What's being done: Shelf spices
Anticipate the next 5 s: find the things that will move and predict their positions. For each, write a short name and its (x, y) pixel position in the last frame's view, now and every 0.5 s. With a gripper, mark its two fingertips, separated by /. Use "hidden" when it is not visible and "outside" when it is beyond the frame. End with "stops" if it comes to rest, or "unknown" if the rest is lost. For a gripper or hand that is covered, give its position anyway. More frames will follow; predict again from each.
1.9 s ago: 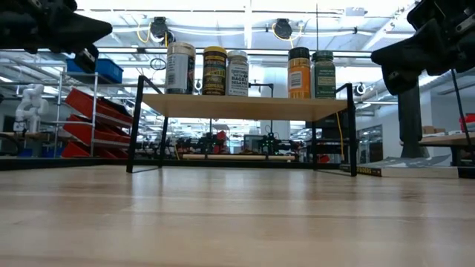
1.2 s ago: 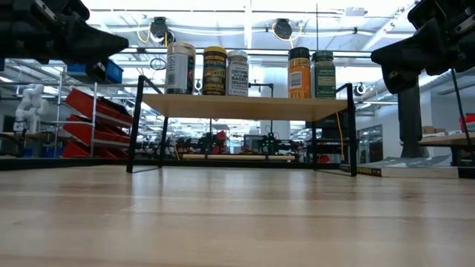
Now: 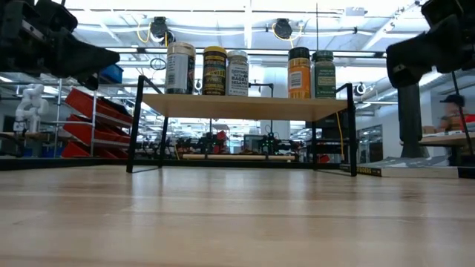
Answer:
robot's right gripper: (386, 54)/(386, 54) (389, 46)/(389, 46) (398, 50)/(398, 50) (405, 44)/(405, 44) (398, 39)/(398, 39) (383, 49)/(383, 49) (378, 59)/(378, 59) (384, 57)/(384, 57) (380, 61)/(380, 61) stops

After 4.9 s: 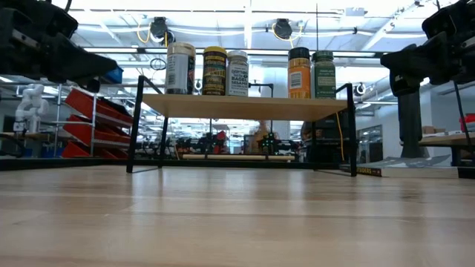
robot's left gripper: (116, 68)/(116, 68) (113, 57)/(113, 57) stops

